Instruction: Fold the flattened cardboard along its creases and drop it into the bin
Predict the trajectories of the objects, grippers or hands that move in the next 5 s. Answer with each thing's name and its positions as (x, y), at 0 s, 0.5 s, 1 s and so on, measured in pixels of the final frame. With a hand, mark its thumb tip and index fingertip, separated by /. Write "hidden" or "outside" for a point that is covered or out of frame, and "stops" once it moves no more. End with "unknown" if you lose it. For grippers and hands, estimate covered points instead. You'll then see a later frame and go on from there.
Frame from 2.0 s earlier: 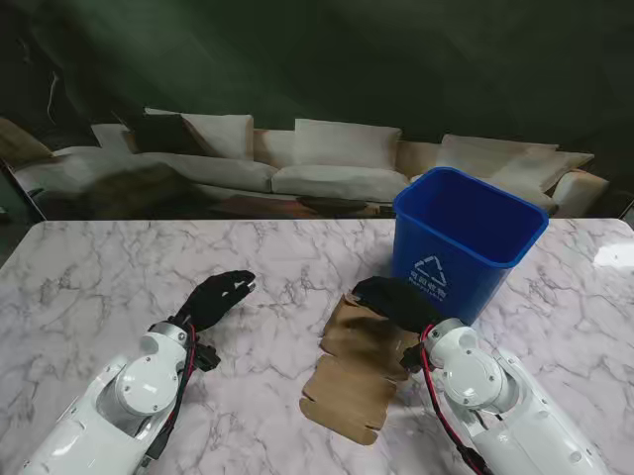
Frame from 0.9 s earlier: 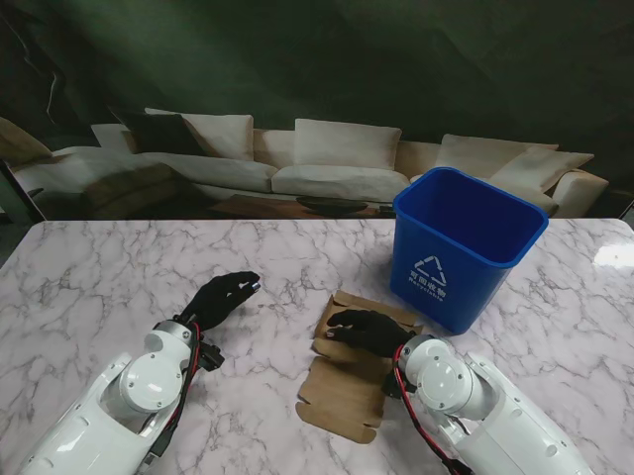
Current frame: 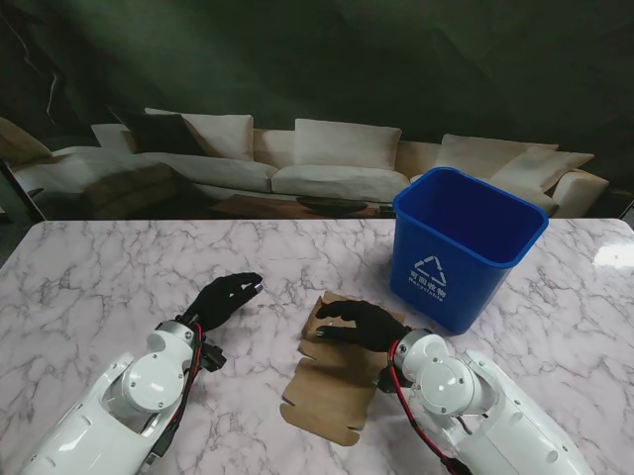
brown flattened cardboard: (341, 365) (341, 365) (341, 365) (341, 366) (340, 368) (314, 369) (289, 349) (289, 318) stops
left hand: (261, 287)/(262, 278) (263, 287)/(263, 278) (262, 286)/(262, 278) (261, 286)/(262, 277) (261, 286)/(262, 277) (258, 284)/(259, 276) (252, 280)/(252, 272) (251, 280)/(252, 271) (252, 281)/(253, 272) (249, 279)/(249, 271) (244, 277)/(243, 270)
right hand: (317, 332)/(316, 316) (332, 345)/(310, 320) (318, 336)/(295, 320) (313, 332)/(294, 318) (311, 333)/(301, 323) (308, 326)/(303, 316) (306, 304)/(312, 296) (323, 301)/(324, 289) (308, 296)/(322, 276) (304, 338)/(307, 309) (292, 375)/(288, 342)

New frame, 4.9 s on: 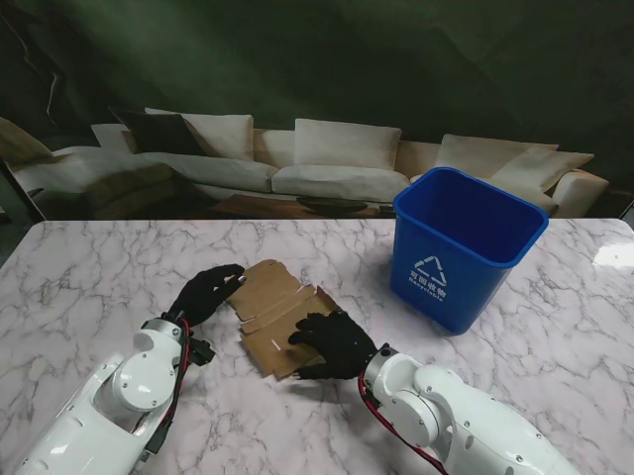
left hand: (245, 277)/(244, 269) (239, 279)/(236, 272) (228, 277)/(224, 271) (231, 268)/(225, 262) (243, 263)/(236, 258) (253, 264)/(245, 260) (259, 263)/(250, 260) (275, 266)/(266, 262) (283, 257)/(279, 251) (290, 253)/(289, 246) (296, 258)/(297, 252)
right hand: (293, 375)/(289, 341) (288, 377)/(283, 346) (285, 377)/(281, 347) (284, 377)/(279, 347) (285, 381)/(279, 351) (286, 388)/(279, 355) (285, 389)/(278, 356) (283, 386)/(275, 353) (281, 385)/(274, 351) stops

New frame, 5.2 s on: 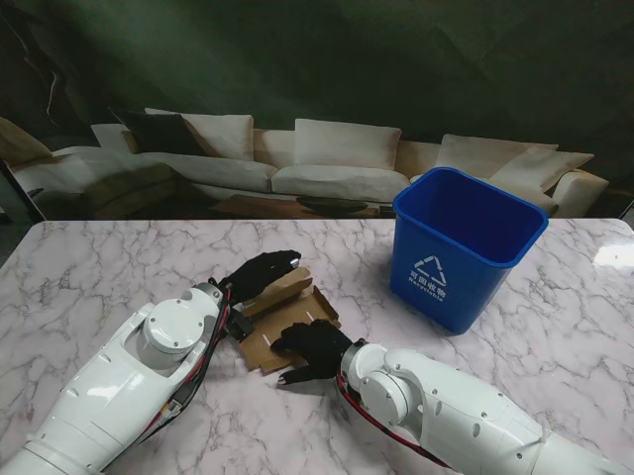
left hand: (298, 260)/(300, 254) (306, 278)/(308, 272) (308, 302)/(305, 295) (309, 298)/(305, 293) (308, 296)/(304, 291) (308, 294)/(304, 290) (305, 294)/(302, 289) (297, 289)/(293, 283) (289, 287)/(286, 280) (289, 281)/(284, 276) (286, 270)/(281, 266)
right hand: (278, 381)/(271, 347) (278, 380)/(271, 347) (281, 381)/(273, 347) (291, 384)/(287, 359) (294, 385)/(289, 359) (287, 383)/(278, 350) (287, 389)/(280, 360) (285, 387)/(280, 360) stops

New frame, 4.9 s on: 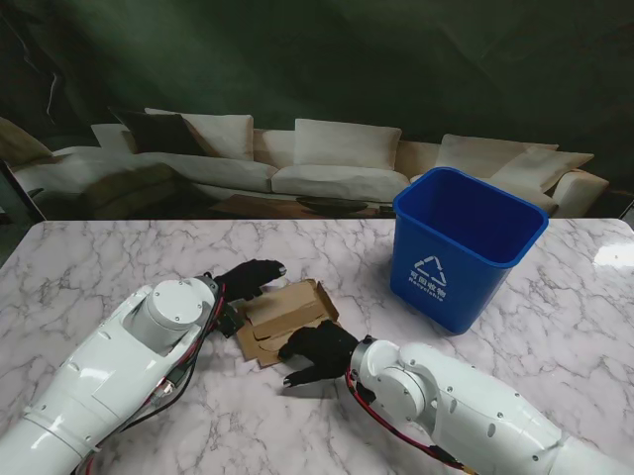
left hand: (285, 269)/(280, 264) (289, 275)/(283, 272) (295, 278)/(287, 276) (297, 282)/(288, 279) (296, 279)/(287, 279) (286, 270)/(268, 287) (286, 270)/(263, 292) (283, 265)/(265, 289) (279, 257)/(266, 279) (283, 249)/(278, 287) (300, 276)/(290, 283)

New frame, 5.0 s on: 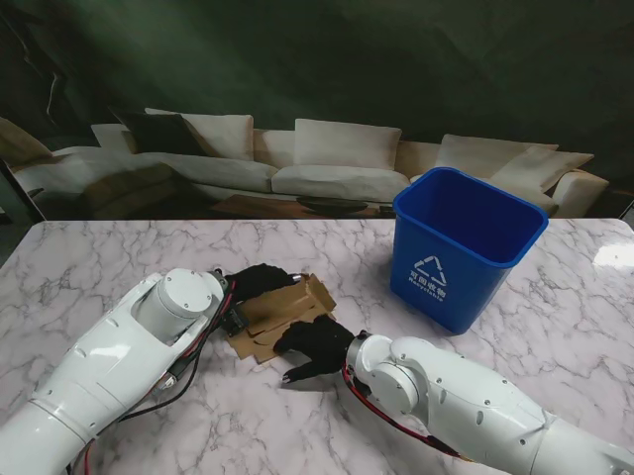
brown flattened cardboard: (279, 318) (278, 318) (278, 318) (278, 315) (272, 293) (274, 277) (281, 276) (288, 278) (290, 278) (288, 279) (284, 276)
left hand: (300, 276)/(290, 283) (285, 300)/(281, 278) (272, 307)/(275, 281) (272, 302)/(275, 275) (262, 281)/(265, 254) (261, 266)/(262, 239) (266, 267)/(267, 239) (272, 271)/(271, 243) (275, 272)/(271, 244) (274, 272)/(268, 244) (266, 264)/(260, 237)
right hand: (283, 379)/(274, 350) (282, 379)/(273, 350) (282, 379)/(273, 351) (286, 382)/(280, 355) (289, 369)/(294, 351) (291, 349)/(304, 326) (284, 328)/(304, 299) (285, 299)/(310, 278) (289, 285)/(314, 268) (289, 289)/(312, 269) (286, 285)/(307, 262)

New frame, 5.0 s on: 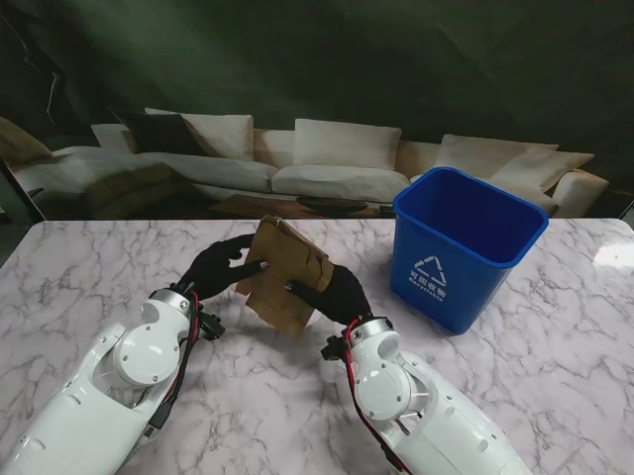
brown flattened cardboard: (284, 276) (301, 226) (376, 150) (463, 159) (467, 186) (459, 249) (452, 247) hidden (452, 247) stops
left hand: (266, 264)/(260, 237) (254, 257)/(250, 240) (258, 264)/(253, 249) (263, 270)/(259, 256) (265, 273)/(261, 259) (265, 273)/(262, 259) (265, 271)/(261, 258) (269, 266)/(266, 253) (276, 276)/(273, 265) (274, 284)/(272, 273) (270, 287)/(268, 276)
right hand: (286, 285)/(307, 262) (306, 230)/(324, 203) (381, 158)/(403, 134) (466, 164)/(485, 136) (475, 186)/(489, 155) (461, 201)/(467, 165) (430, 192)/(431, 148) (330, 230)/(319, 189) (297, 285)/(294, 256) (320, 291)/(321, 266) (330, 288)/(332, 264)

